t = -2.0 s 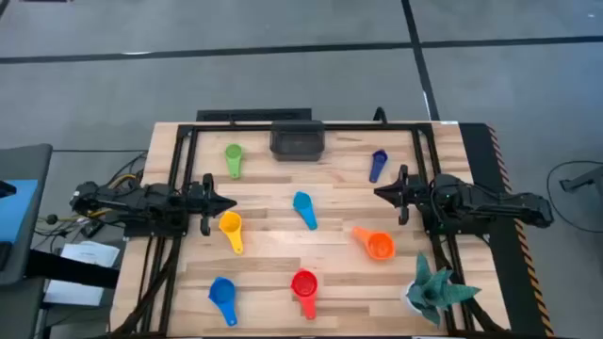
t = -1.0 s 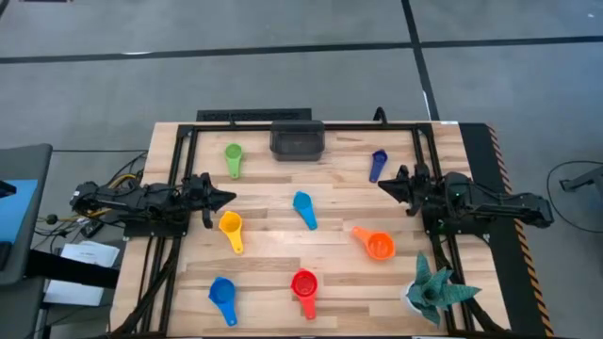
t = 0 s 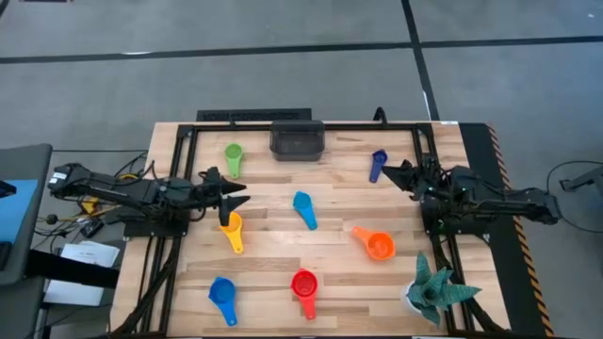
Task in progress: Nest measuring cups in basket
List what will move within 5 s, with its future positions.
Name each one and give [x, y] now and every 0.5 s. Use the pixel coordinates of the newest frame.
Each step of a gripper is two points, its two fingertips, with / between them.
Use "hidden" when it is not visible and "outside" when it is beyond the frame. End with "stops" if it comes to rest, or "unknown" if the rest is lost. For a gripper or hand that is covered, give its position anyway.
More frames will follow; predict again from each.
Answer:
robot's left gripper: [248, 187]/[251, 196] [264, 189]/[268, 199] [287, 192]/[292, 203] [322, 202]/[326, 215] [340, 212]/[342, 224] [358, 217]/[356, 230] [362, 225]/[358, 240] [363, 205]/[364, 219] [362, 217]/[364, 228] [360, 219]/[362, 230] [358, 220]/[364, 228]
robot's right gripper: [380, 170]/[379, 167] [370, 166]/[370, 162] [374, 169]/[376, 162] [374, 177]/[375, 169] [370, 192]/[370, 184] [373, 182]/[373, 174] [365, 191]/[367, 184] [376, 185]/[376, 178] stops

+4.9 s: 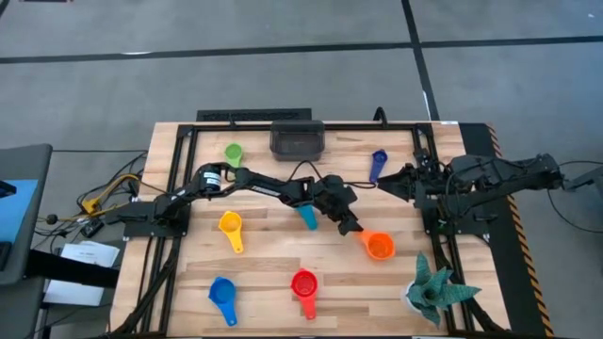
robot's left gripper: [359, 220]/[364, 229] [353, 226]/[361, 232] [356, 230]/[362, 235] [357, 231]/[363, 236] [359, 232]/[361, 235] [359, 233]/[360, 234] [355, 232]/[356, 232] [354, 229]/[356, 236] [363, 225]/[360, 240] stops
robot's right gripper: [377, 186]/[377, 181] [377, 185]/[377, 180] [377, 185]/[377, 181] [377, 185]/[377, 181] [377, 191]/[378, 187] [383, 203]/[385, 199] [386, 216]/[389, 212] stops

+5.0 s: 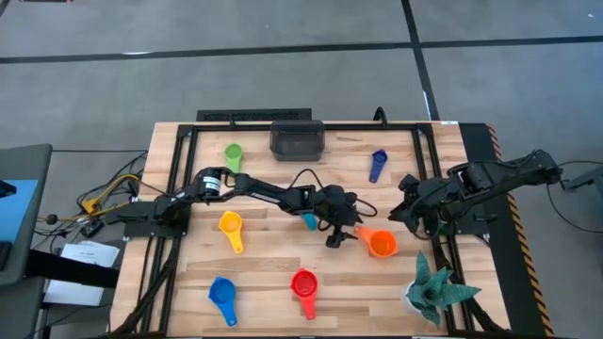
orange measuring cup: [379, 241] [379, 241] [379, 241] [378, 239] [372, 238] [362, 240] [347, 244] [336, 244] [325, 249] [320, 253] [320, 253]
robot's left gripper: [363, 224]/[359, 239] [361, 224]/[357, 238] [361, 224]/[358, 236] [360, 226]/[358, 234] [355, 228]/[353, 235] [339, 233]/[337, 241] [328, 235]/[327, 243] [314, 239]/[314, 247] [304, 239]/[304, 247] [296, 239]/[297, 248] [324, 232]/[325, 240]

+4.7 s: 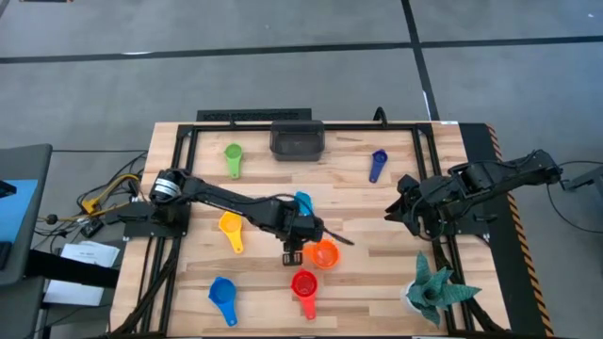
orange measuring cup: [320, 253] [320, 253] [320, 253] [315, 251] [307, 244] [288, 236] [283, 238] stops
robot's left gripper: [300, 234]/[301, 242] [325, 230]/[328, 240] [323, 236]/[325, 246] [320, 239]/[321, 242] [309, 232]/[309, 232] [285, 224]/[285, 224] [277, 229]/[278, 229] [271, 239]/[271, 238] [271, 243]/[272, 243] [270, 239]/[273, 239] [265, 239]/[272, 237]
robot's right gripper: [384, 219]/[386, 211] [383, 215]/[385, 209] [383, 215]/[386, 209] [383, 215]/[385, 208] [383, 214]/[385, 208] [382, 213]/[385, 207] [382, 211]/[384, 204] [379, 208]/[381, 202] stops

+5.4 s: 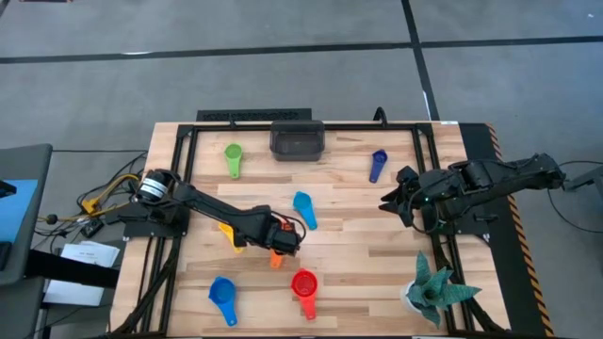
robot's left gripper: [266, 235]/[274, 234] [265, 231]/[272, 230] [279, 260]/[286, 259] [288, 279]/[295, 280] [290, 273]/[297, 275] [290, 276]/[297, 278] [293, 273]/[299, 275] [288, 271]/[295, 273] [294, 280]/[301, 283] [295, 276]/[302, 278] [291, 273]/[298, 276]
robot's right gripper: [378, 208]/[381, 200] [378, 210]/[381, 201] [373, 210]/[375, 202] [363, 228]/[364, 221] [363, 234]/[363, 227] [366, 240]/[366, 233] [367, 243]/[367, 237] [365, 238]/[365, 233] stops

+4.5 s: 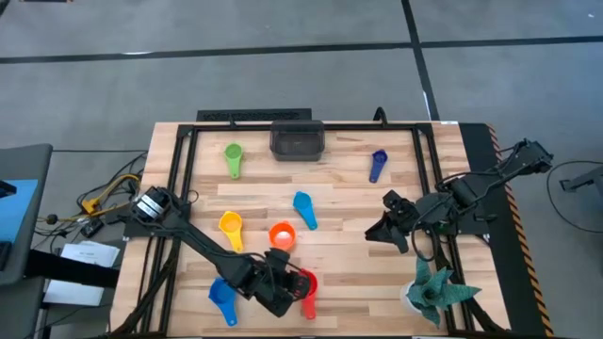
red measuring cup: [305, 290] [305, 290] [305, 290] [305, 290] [305, 290] [304, 289] [298, 283] stops
robot's right gripper: [366, 238]/[366, 234] [365, 238]/[365, 233] [363, 235]/[364, 231] [366, 233]/[366, 230] [366, 231]/[366, 227] [362, 224]/[363, 220] stops

